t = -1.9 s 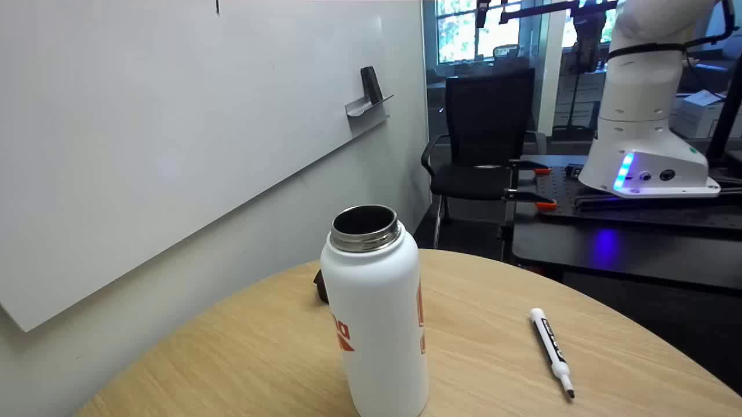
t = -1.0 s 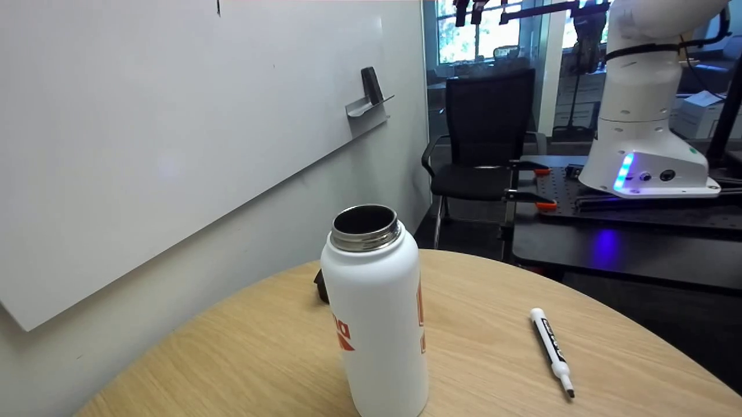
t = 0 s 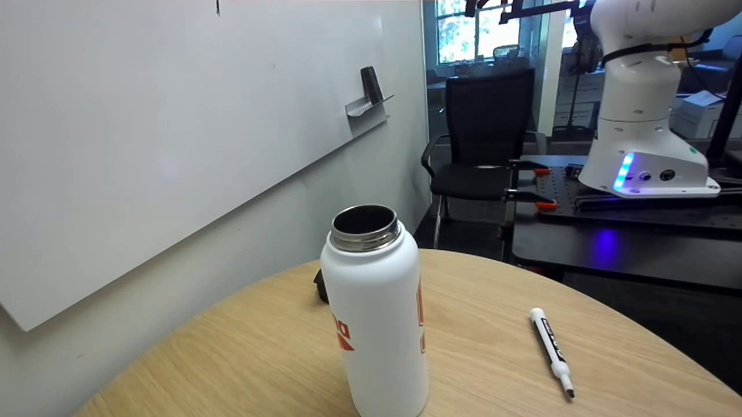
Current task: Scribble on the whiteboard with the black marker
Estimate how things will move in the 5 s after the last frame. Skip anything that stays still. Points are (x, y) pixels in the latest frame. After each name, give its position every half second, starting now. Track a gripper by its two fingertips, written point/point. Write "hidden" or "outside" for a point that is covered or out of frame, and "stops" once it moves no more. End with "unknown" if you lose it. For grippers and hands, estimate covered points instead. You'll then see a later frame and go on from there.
gripper: (469, 17)/(512, 12) (466, 56)/(525, 57) (457, 116)/(525, 116) (456, 129)/(525, 126) (468, 167)/(537, 164) (490, 234)/(559, 230) (500, 274)/(569, 270) (512, 305)/(582, 300) (508, 312)/(578, 311) (504, 320)/(572, 319) (518, 333)/(552, 333)

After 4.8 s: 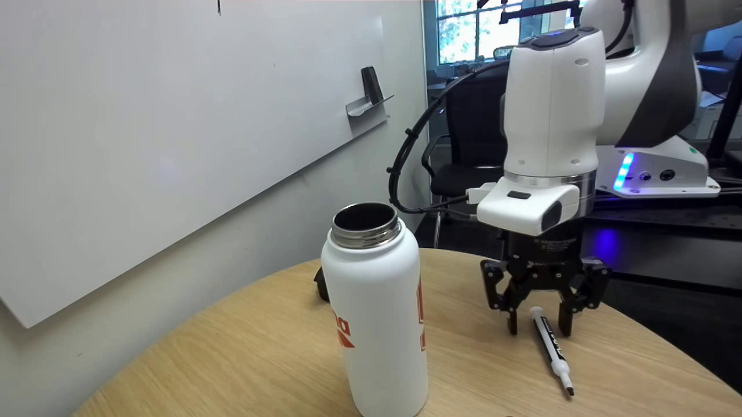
black and white dry-erase marker: (552, 351) (531, 326) (510, 301) (486, 246) (461, 191) (436, 134) (404, 70) (387, 46) (380, 42) (353, 27) (331, 16)
gripper: (513, 330)/(561, 329) (526, 335)/(541, 335) (501, 295)/(515, 296) (460, 196)/(472, 199) (462, 158)/(474, 162) (440, 133)/(449, 138) (408, 62)/(413, 66) (397, 49)/(400, 53) (394, 45)/(396, 49) (368, 16)/(366, 19) (340, 23)/(337, 27)

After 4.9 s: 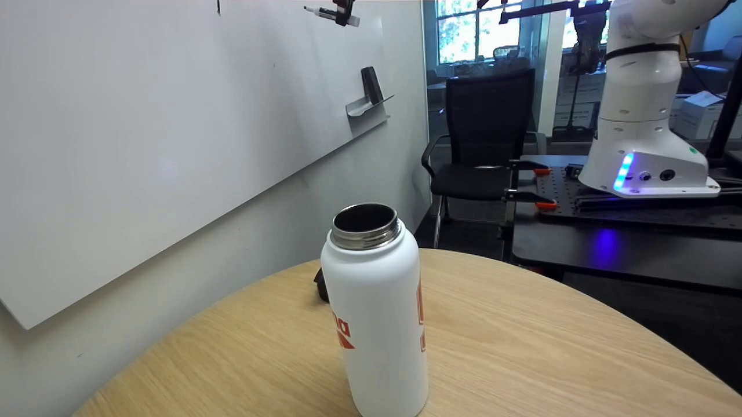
black and white dry-erase marker: (333, 15) (326, 18) (319, 20) (305, 21) (294, 22) (288, 20) (283, 18) (286, 16) (291, 28) (297, 25) (302, 21)
gripper: (342, 19)/(339, 23) (340, 23)/(336, 27) (331, 25)/(328, 28) (314, 27)/(310, 29) (302, 27)/(298, 29) (294, 33)/(290, 35) (292, 25)/(288, 27) (295, 17)/(290, 19) (301, 44)/(296, 47) (305, 30)/(300, 32) (311, 27)/(306, 29)

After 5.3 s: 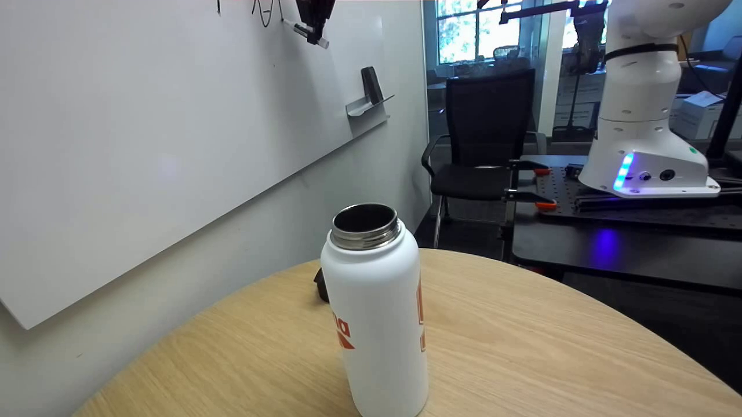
black and white dry-erase marker: (306, 32) (297, 27) (285, 18) (289, 24) (297, 19) (291, 12) (282, 13) (281, 19) (281, 25) (294, 35) (310, 45)
gripper: (315, 40)/(311, 42) (305, 33)/(302, 36) (286, 13)/(282, 15) (298, 35)/(295, 38) (308, 25)/(306, 29) (302, 18)/(299, 21) (289, 17)/(287, 20) (287, 30)/(285, 34) (293, 34)/(291, 38) (297, 27)/(295, 31) (324, 54)/(322, 57)

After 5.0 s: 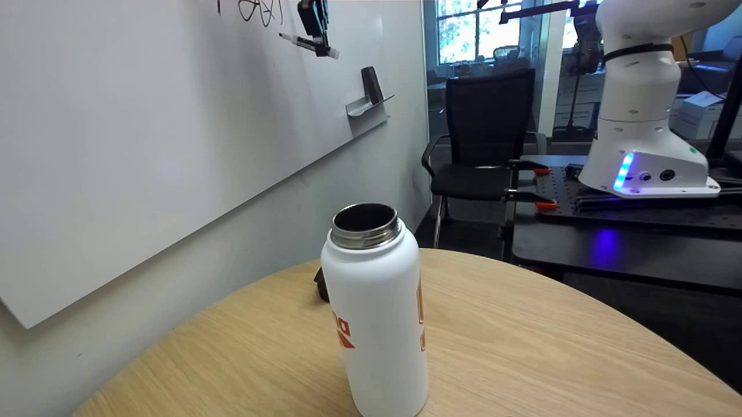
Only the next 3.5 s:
black and white dry-erase marker: (310, 45) (342, 73) (364, 95) (379, 124) (408, 181) (430, 233) (427, 271) (425, 301)
gripper: (324, 54)/(322, 57) (367, 99)/(367, 103) (375, 97)/(375, 100) (392, 130)/(393, 134) (423, 185)/(426, 190) (446, 241)/(451, 247) (445, 279)/(450, 286) (435, 280)/(447, 297)

